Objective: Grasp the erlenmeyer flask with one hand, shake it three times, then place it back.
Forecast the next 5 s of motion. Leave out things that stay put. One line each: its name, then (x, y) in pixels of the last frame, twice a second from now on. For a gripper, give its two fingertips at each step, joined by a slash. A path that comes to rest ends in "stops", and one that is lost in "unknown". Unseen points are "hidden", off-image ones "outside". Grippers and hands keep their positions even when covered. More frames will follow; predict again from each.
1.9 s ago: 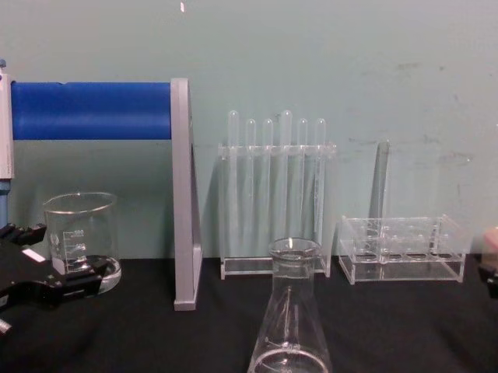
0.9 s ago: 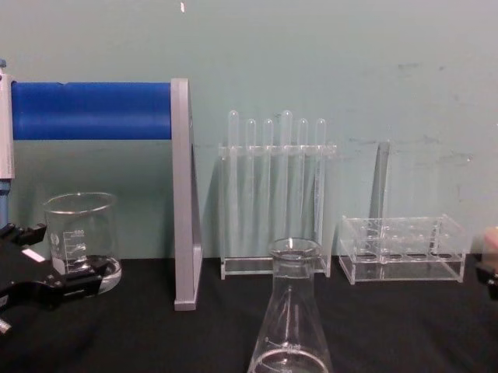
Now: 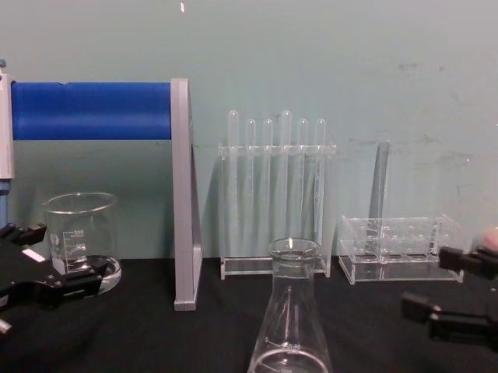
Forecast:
glass erlenmeyer flask: (291, 330) (291, 330) (291, 330) (291, 330) (291, 330) (291, 330) (291, 330) (291, 330) (302, 283) (314, 236) (364, 190)
robot's right gripper: (409, 300)/(446, 254) (346, 299)/(378, 256) (295, 296)/(326, 256) (262, 289)/(295, 252) (259, 290)/(292, 253) (259, 289)/(292, 253) (261, 286)/(289, 255) (268, 278)/(283, 262) (270, 277)/(285, 261) (289, 189)/(308, 180) (353, 115)/(380, 110)

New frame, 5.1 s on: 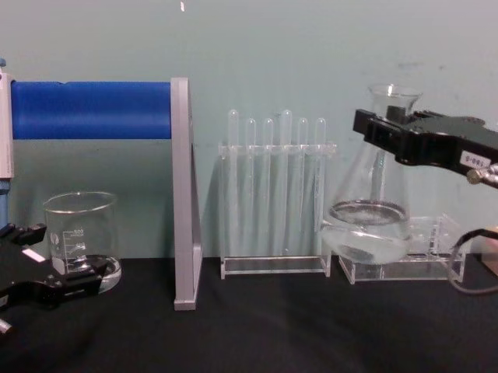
glass erlenmeyer flask: (376, 180) (367, 194) (242, 242) (195, 264) (334, 221) (394, 202) (333, 217) (270, 227) (312, 219) (426, 200) (404, 203)
robot's right gripper: (362, 117)/(389, 112) (353, 132)/(380, 125) (225, 168)/(250, 155) (160, 190)/(187, 172) (306, 147)/(330, 138) (430, 137)/(457, 131) (353, 147)/(379, 139) (229, 164)/(254, 153) (258, 145)/(284, 137) (415, 132)/(445, 127) (424, 136)/(454, 131)

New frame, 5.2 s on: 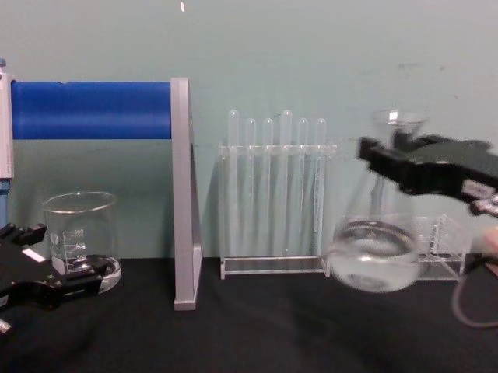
glass erlenmeyer flask: (382, 206) (323, 215) (287, 218) (422, 198) (433, 198) (370, 211) (296, 226) (294, 230) (291, 250) (290, 280) (289, 311)
robot's right gripper: (370, 144)/(399, 137) (243, 163)/(269, 154) (261, 155)/(286, 147) (416, 134)/(444, 130) (441, 135)/(470, 131) (317, 151)/(342, 145) (276, 160)/(301, 152) (275, 162)/(299, 154) (268, 179)/(291, 169) (267, 229)/(287, 216) (263, 258)/(282, 242)

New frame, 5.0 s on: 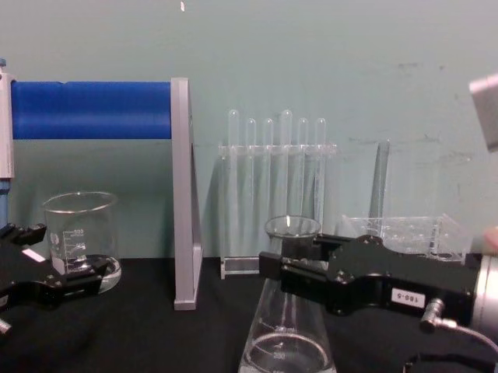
glass erlenmeyer flask: (289, 311) (284, 326) (282, 334) (280, 341) stops
robot's right gripper: (263, 258)/(282, 242) (258, 275)/(276, 258) (255, 282)/(274, 265) (253, 290)/(272, 272) (252, 292)/(271, 275) (252, 293)/(271, 275) (248, 298)/(274, 274) (242, 307)/(282, 267) (241, 306)/(282, 266) (254, 316)/(293, 273) (293, 328)/(328, 284)

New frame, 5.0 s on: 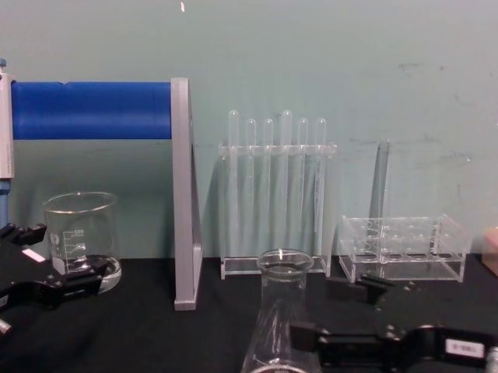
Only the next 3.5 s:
robot's right gripper: (293, 328)/(328, 284) (348, 299)/(387, 264) (356, 241)/(411, 215) (370, 237)/(430, 217) (389, 284)/(449, 266) (385, 293)/(445, 274) stops

